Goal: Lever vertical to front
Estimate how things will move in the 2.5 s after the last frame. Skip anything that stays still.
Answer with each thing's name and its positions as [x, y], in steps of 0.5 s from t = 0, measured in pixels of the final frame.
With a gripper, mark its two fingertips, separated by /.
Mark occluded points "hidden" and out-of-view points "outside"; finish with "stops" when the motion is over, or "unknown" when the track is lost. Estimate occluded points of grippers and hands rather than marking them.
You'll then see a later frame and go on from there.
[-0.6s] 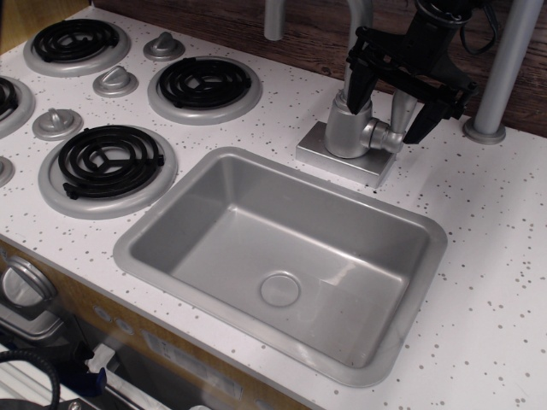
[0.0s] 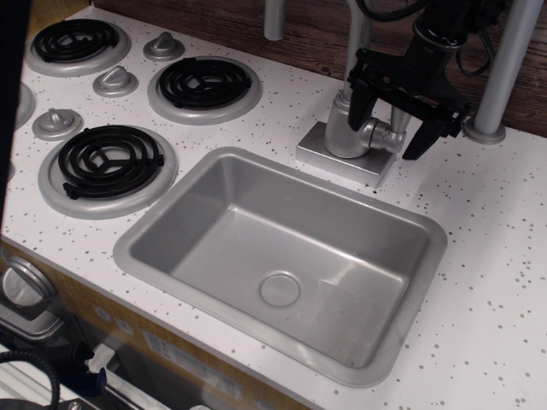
silver faucet lever: [399, 118] [399, 118] [399, 118] [399, 118] [393, 129] [383, 152]
black robot gripper: [354, 130]/[407, 158] [365, 105]/[416, 136] [374, 96]/[424, 126] [381, 102]/[414, 121] [369, 132]/[398, 149] [357, 169]/[385, 183]

